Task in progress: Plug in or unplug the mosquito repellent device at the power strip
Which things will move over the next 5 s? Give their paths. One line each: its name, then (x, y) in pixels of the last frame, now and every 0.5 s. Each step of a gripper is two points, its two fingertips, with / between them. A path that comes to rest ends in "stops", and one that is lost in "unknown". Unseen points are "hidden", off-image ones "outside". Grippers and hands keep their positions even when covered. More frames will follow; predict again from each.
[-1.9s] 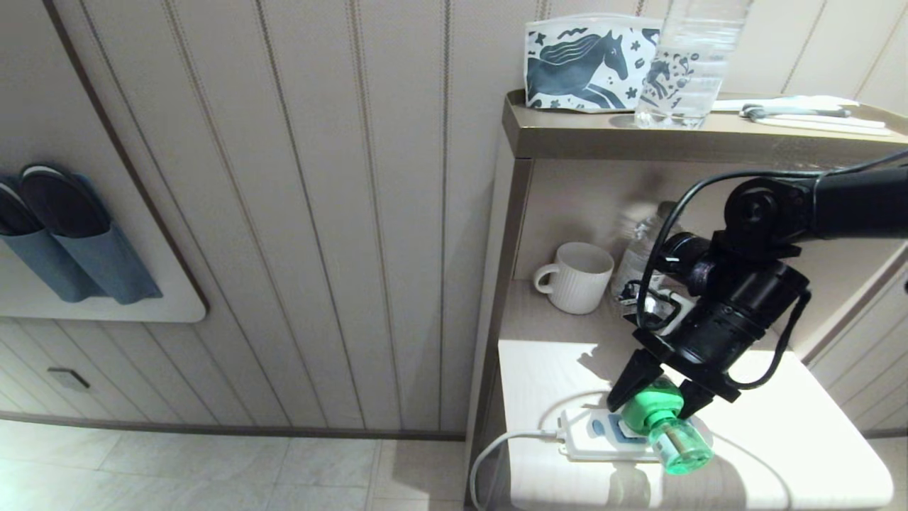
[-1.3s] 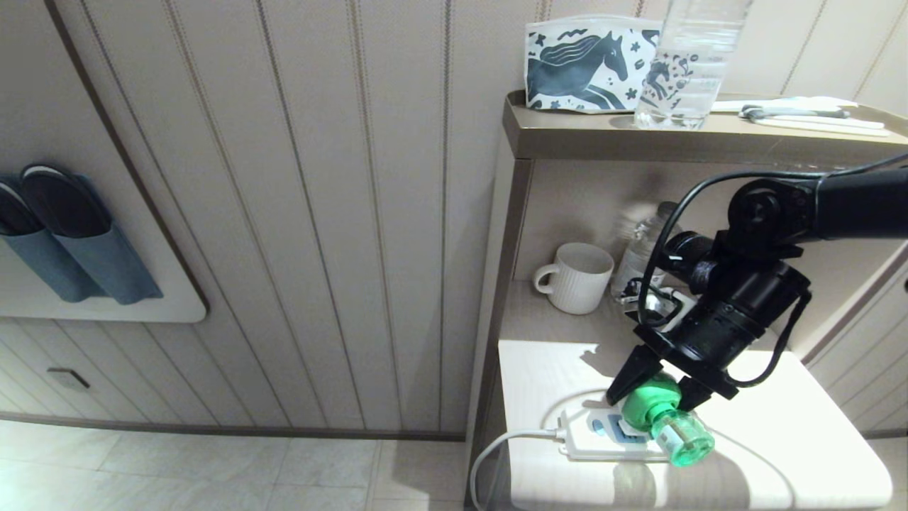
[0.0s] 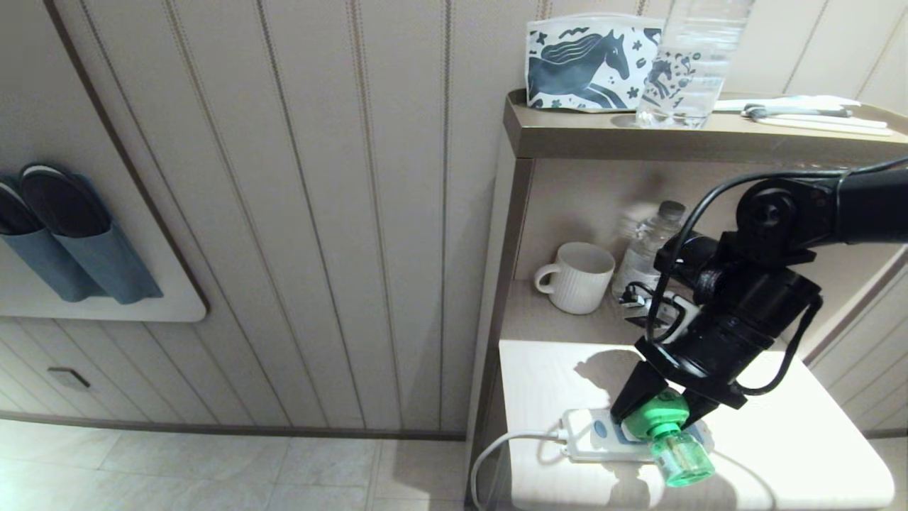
green mosquito repellent device: (667, 434) (667, 431) (668, 420) (669, 420) (677, 426) (677, 424) (682, 418) (680, 412) (687, 417) (694, 421) (692, 408)
white power strip: (637, 436) (637, 434) (636, 434) (637, 435) (640, 437) (642, 438) (648, 443) (647, 444) (652, 447) (657, 450) (657, 440)
robot's right gripper: (619, 427)/(659, 440) (620, 426)/(660, 441) (618, 425)/(658, 440) (616, 424)/(656, 435) (626, 427)/(667, 436) (624, 429)/(664, 436) (627, 429)/(666, 435) (620, 428)/(659, 432) (625, 415)/(663, 418) (635, 414)/(674, 415) (632, 394)/(670, 393)

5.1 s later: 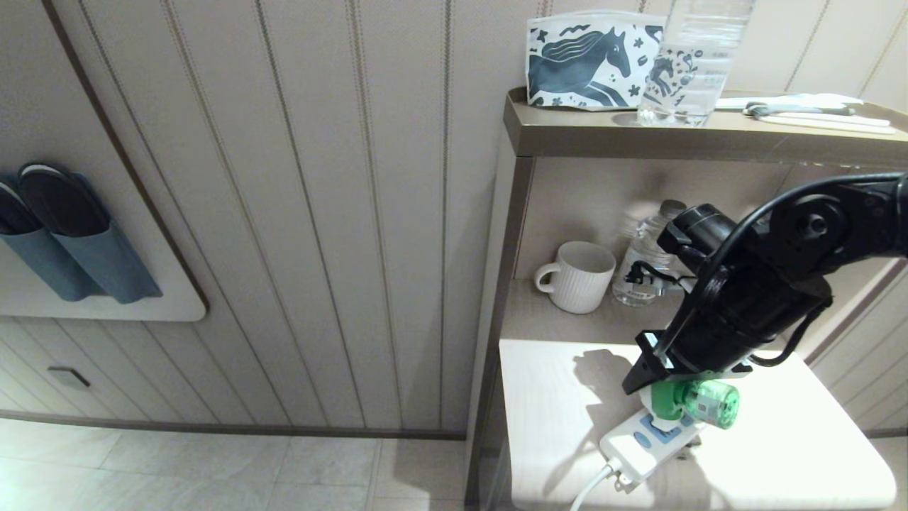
green mosquito repellent device: (690, 402) (689, 402) (695, 405) (697, 410) (697, 412) (698, 415) (699, 419) (705, 426) (710, 433) (712, 433) (729, 438)
robot's right gripper: (629, 390)/(666, 387) (626, 391)/(664, 388) (637, 394)/(675, 391) (642, 409)/(681, 402) (642, 414)/(681, 407) (645, 424)/(685, 419) (647, 432)/(687, 427) (663, 447)/(705, 441) (671, 448)/(714, 441) (669, 442)/(712, 436) (670, 437)/(723, 430)

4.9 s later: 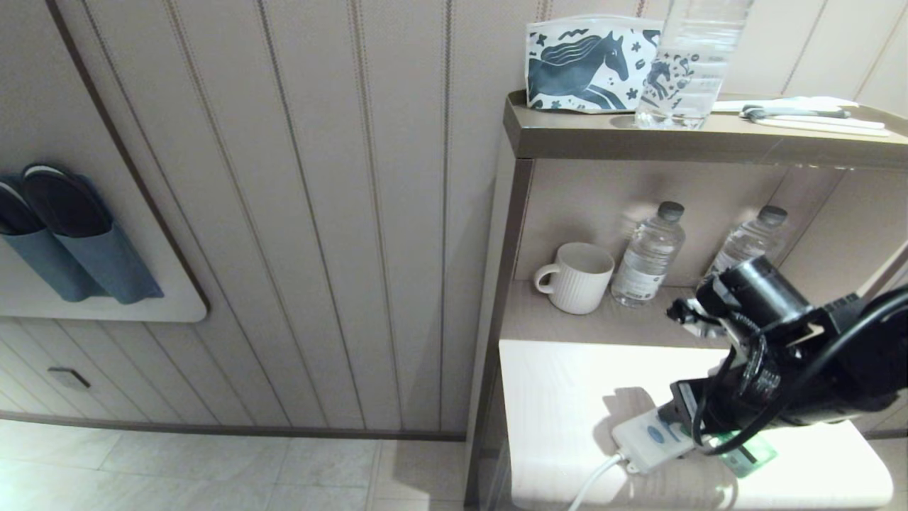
robot's right gripper: (671, 437)/(720, 431) (652, 434)/(720, 424) (644, 404)/(722, 394) (652, 374)/(735, 363) (664, 344)/(753, 334) (705, 332)/(764, 326) (785, 317)/(788, 316) outside outside outside outside

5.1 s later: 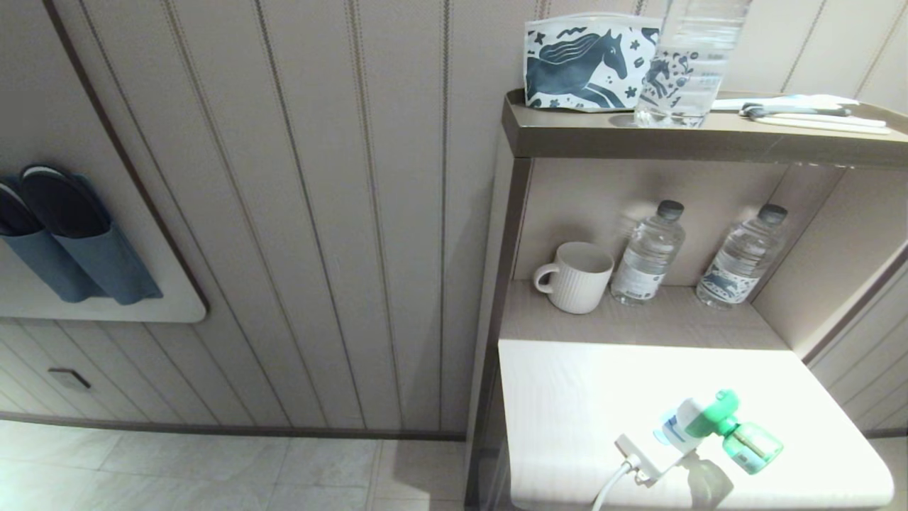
robot's right gripper: outside outside outside outside outside outside (845, 325)/(848, 324) (744, 421)/(746, 420) (712, 411)/(758, 381) (695, 431)/(755, 389) (705, 449)/(769, 403)

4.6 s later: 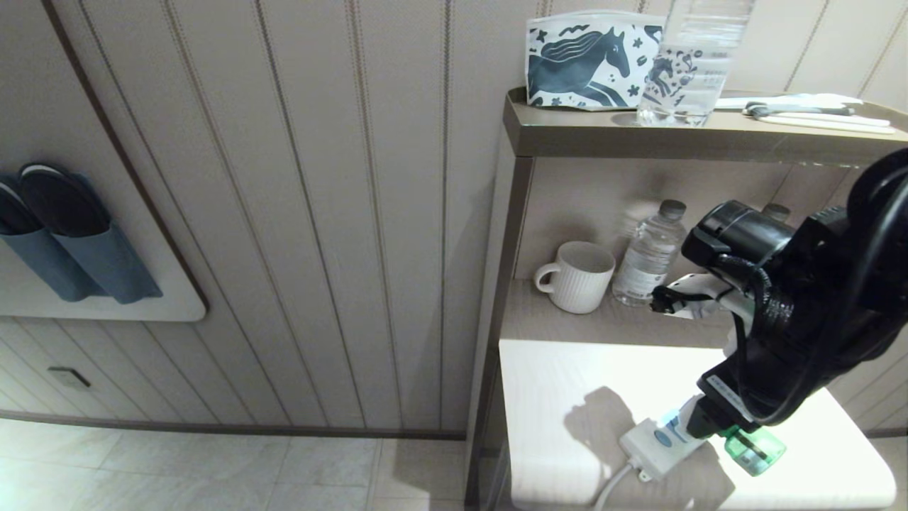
green mosquito repellent device: (732, 430) (732, 430) (732, 430) (732, 430) (731, 430) (731, 430) (698, 424) (665, 417) (657, 414) (648, 402) (634, 400)
white power strip: (674, 434) (674, 434) (674, 434) (673, 434) (673, 434) (672, 434) (645, 432) (617, 428) (610, 425) (603, 416) (592, 410)
robot's left gripper: outside outside outside outside outside outside outside outside outside (162, 385)/(163, 385) (407, 421)/(408, 422)
robot's right gripper: (694, 433)/(756, 390) (708, 455)/(773, 407) (711, 466)/(776, 417) (715, 448)/(752, 422) (716, 448)/(741, 430) (710, 445)/(735, 427) (683, 442)/(707, 424) (654, 428)/(678, 410) (644, 427)/(669, 409) (636, 414)/(661, 398) (616, 407)/(641, 391)

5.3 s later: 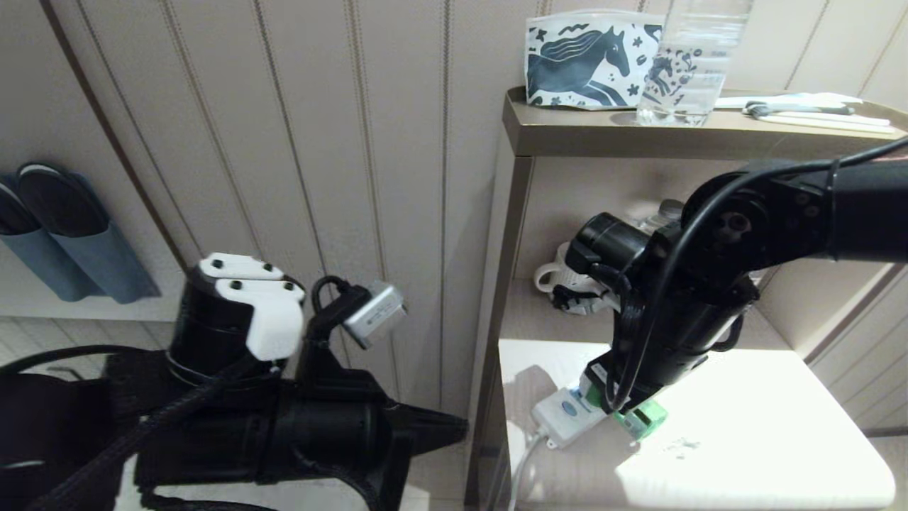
green mosquito repellent device: (623, 399) (619, 399) (609, 399) (599, 397) (599, 397) (599, 398) (598, 398) (595, 395) (591, 391) (590, 387) (586, 378)
white power strip: (583, 406) (580, 406) (572, 405) (565, 402) (565, 402) (565, 402) (564, 403) (563, 401) (562, 400) (560, 399) (553, 393)
robot's left gripper: (463, 434)/(464, 436) (519, 428)/(521, 429) (553, 418)/(554, 419) (561, 436)/(562, 437) (558, 440)/(560, 441) (543, 422)/(544, 423) (531, 405)/(532, 406) (535, 418)/(536, 419) (543, 434)/(545, 435) (543, 437)/(545, 438) (550, 455)/(551, 456)
robot's right gripper: (602, 408)/(626, 392) (596, 409)/(619, 394) (589, 415)/(611, 398) (585, 409)/(608, 392) (584, 411)/(607, 394) (583, 412)/(606, 395) (583, 413)/(606, 397) (580, 408)/(603, 391) (574, 399)/(597, 383) (577, 393)/(599, 376) (582, 375)/(597, 363)

